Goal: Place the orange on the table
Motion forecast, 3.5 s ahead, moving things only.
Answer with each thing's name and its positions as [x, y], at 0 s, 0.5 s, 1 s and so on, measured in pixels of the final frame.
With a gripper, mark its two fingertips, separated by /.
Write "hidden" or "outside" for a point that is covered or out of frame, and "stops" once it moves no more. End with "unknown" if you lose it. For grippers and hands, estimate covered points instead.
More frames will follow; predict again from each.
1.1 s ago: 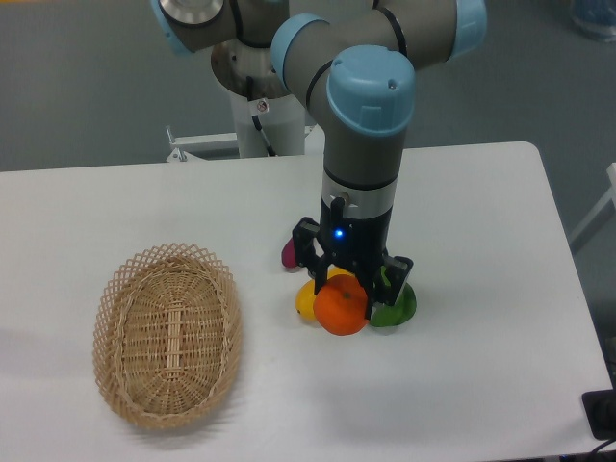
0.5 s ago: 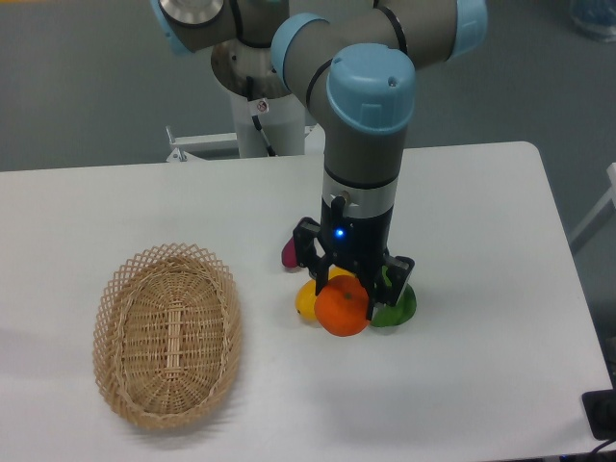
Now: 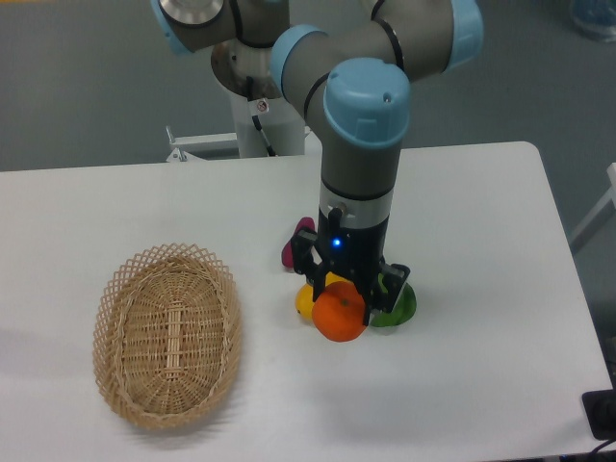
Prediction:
orange: [340, 312] [338, 339] [336, 365] [330, 378] [321, 378] stops
gripper: [358, 319]/[322, 303] [370, 359]/[335, 345] [366, 390]/[336, 375] [345, 376]/[317, 361] [339, 380]/[312, 365] [337, 382]/[309, 366] [340, 384]/[305, 364] [342, 384]/[304, 363]

